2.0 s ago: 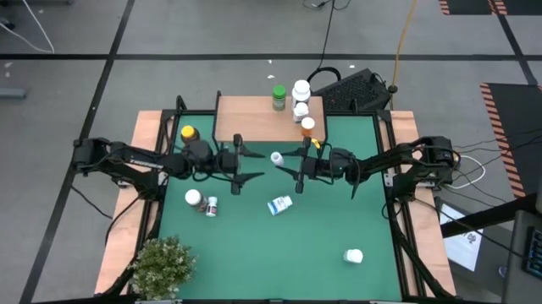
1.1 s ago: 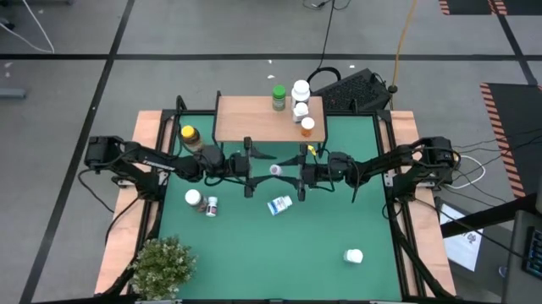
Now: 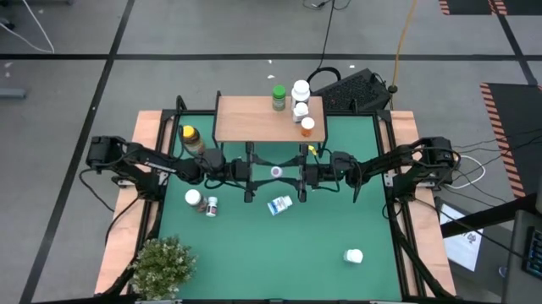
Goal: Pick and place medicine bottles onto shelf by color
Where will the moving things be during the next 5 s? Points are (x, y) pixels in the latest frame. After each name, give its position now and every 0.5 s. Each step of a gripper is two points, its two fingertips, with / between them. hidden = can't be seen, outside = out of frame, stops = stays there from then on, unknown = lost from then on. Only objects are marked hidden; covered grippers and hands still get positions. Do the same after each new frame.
small pale pink-capped bottle: (276, 172) (276, 174) (276, 176) (276, 175) (275, 175) (274, 175) (274, 161) (274, 137) (274, 121) (277, 116) (279, 113)
robot's left gripper: (278, 165)/(278, 179) (278, 165)/(278, 179) (278, 168)/(278, 182) (278, 167)/(277, 181) (278, 167)/(277, 181) (278, 170)/(278, 179) (277, 159)/(278, 168) (273, 141)/(276, 149) (280, 107)/(284, 114) stops
robot's right gripper: (275, 177)/(275, 166) (275, 180)/(275, 169) (275, 181)/(275, 170) (275, 181)/(275, 170) (273, 181)/(273, 170) (273, 181)/(273, 170) (274, 168)/(276, 158) (289, 157)/(292, 147) (298, 147)/(302, 137) stops

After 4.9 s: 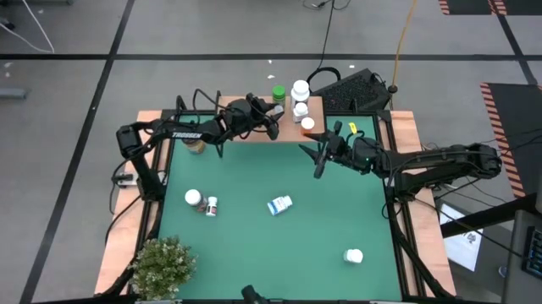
white bottle with blue label: (279, 205) (279, 205) (279, 205) (279, 205) (279, 205) (279, 205) (279, 205) (279, 205) (280, 204) (276, 174) (273, 156)
robot's left gripper: (278, 105)/(283, 112) (275, 105)/(283, 117) (266, 116)/(273, 131) (265, 178)/(265, 194) (265, 190)/(266, 206) (277, 194)/(277, 210) (280, 196)/(281, 211) (278, 198)/(279, 217) (279, 198)/(279, 211) (269, 168)/(273, 180) (273, 149)/(280, 160)
robot's right gripper: (299, 144)/(304, 134) (299, 144)/(304, 135) (299, 149)/(302, 140) (299, 164)/(302, 153) (294, 176)/(296, 165) (292, 170)/(295, 160) (292, 169)/(295, 159) (292, 170)/(295, 159) (292, 171)/(295, 161) (295, 160)/(300, 151) (280, 160)/(286, 148)

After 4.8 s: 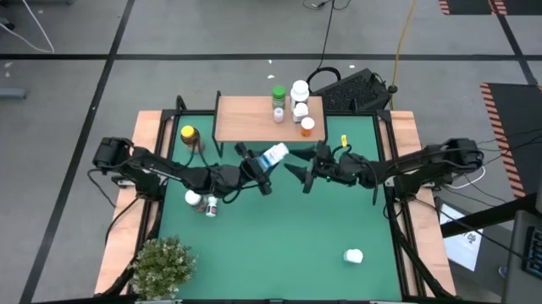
white bottle with blue label: (273, 156) (274, 155) (276, 154) (280, 155) (285, 171) (283, 173) (281, 176) (280, 173) (276, 162) (272, 146) (273, 136)
robot's left gripper: (271, 149)/(278, 161) (275, 149)/(281, 161) (275, 147)/(282, 159) (275, 151)/(282, 167) (283, 162)/(284, 182) (285, 164)/(285, 184) (284, 168)/(284, 182) (284, 167)/(285, 178) (280, 156)/(282, 166) (273, 139)/(275, 149) (273, 128)/(276, 138)
robot's right gripper: (284, 163)/(289, 151) (279, 154)/(284, 145) (276, 157)/(279, 151) (279, 159)/(283, 150) (285, 177)/(287, 166) (281, 183)/(281, 172) (280, 185)/(281, 174) (280, 182)/(281, 171) (279, 172)/(281, 159) (286, 160)/(293, 142) (298, 153)/(305, 135)

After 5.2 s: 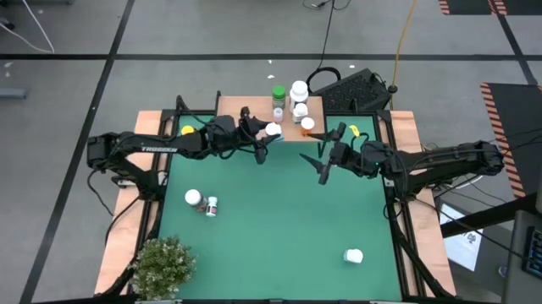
robot's left gripper: (275, 124)/(279, 133) (275, 118)/(279, 127) (277, 119)/(281, 128) (281, 119)/(285, 127) (282, 117)/(285, 126) (280, 112)/(285, 129) (260, 112)/(268, 131) (245, 153)/(249, 165) (262, 170)/(264, 182) (250, 170)/(253, 182) (245, 195)/(245, 207)
robot's right gripper: (300, 153)/(307, 135) (303, 152)/(310, 134) (303, 152)/(310, 134) (303, 152)/(310, 134) (303, 153)/(310, 135) (303, 153)/(310, 135) (303, 155)/(310, 138) (315, 169)/(320, 153) (349, 214)/(352, 201) (323, 212)/(324, 200) (311, 224)/(312, 215)

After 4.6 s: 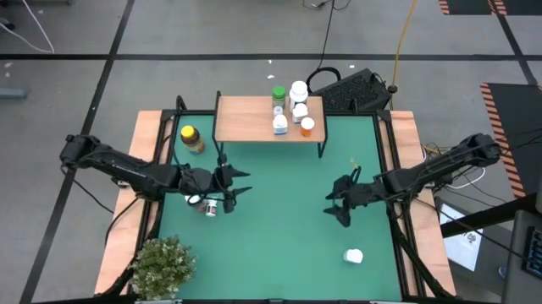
white bottle with pale blue label: (353, 256) (353, 256) (353, 256) (353, 256) (353, 256) (340, 250) (324, 247) (314, 249) (307, 250) (303, 248) (290, 225)
robot's left gripper: (250, 175)/(252, 186) (243, 200)/(243, 212) (242, 209)/(242, 221) (247, 205)/(247, 218) (246, 208)/(246, 220) (246, 207)/(246, 220) (244, 210)/(244, 222) (244, 210)/(243, 222) (243, 212)/(242, 224) (244, 209)/(243, 221) (253, 211)/(252, 223)
robot's right gripper: (323, 211)/(325, 200) (314, 230)/(315, 220) (349, 252)/(352, 241) (367, 266)/(373, 256) (365, 268)/(369, 259) (347, 258)/(349, 249) (330, 252)/(331, 243) (322, 254)/(320, 245) (311, 257)/(309, 243) (299, 257)/(295, 242) (282, 231)/(282, 222)

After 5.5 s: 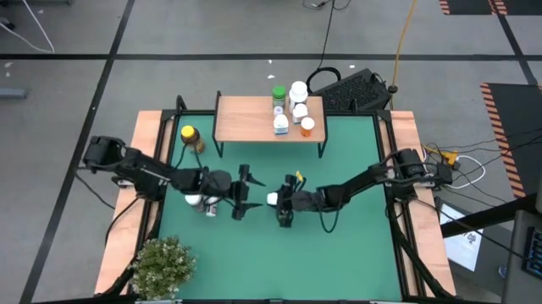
white bottle with pale blue label: (274, 199) (274, 192) (274, 186) (275, 187) (275, 187) (273, 185) (268, 178) (262, 163) (257, 137) (255, 121) (254, 114)
robot's left gripper: (266, 187)/(263, 205) (277, 181)/(274, 196) (278, 180)/(276, 191) (280, 175)/(277, 192) (279, 180)/(276, 195) (278, 181)/(276, 191) (267, 169)/(267, 180) (260, 152)/(261, 163) (254, 133)/(255, 144) (254, 102)/(256, 111) (252, 96)/(253, 106)
robot's right gripper: (267, 203)/(268, 195) (266, 193)/(268, 185) (266, 191)/(268, 182) (268, 190)/(270, 182) (266, 190)/(268, 182) (265, 191)/(267, 182) (265, 187)/(269, 176) (275, 187)/(281, 176) stops

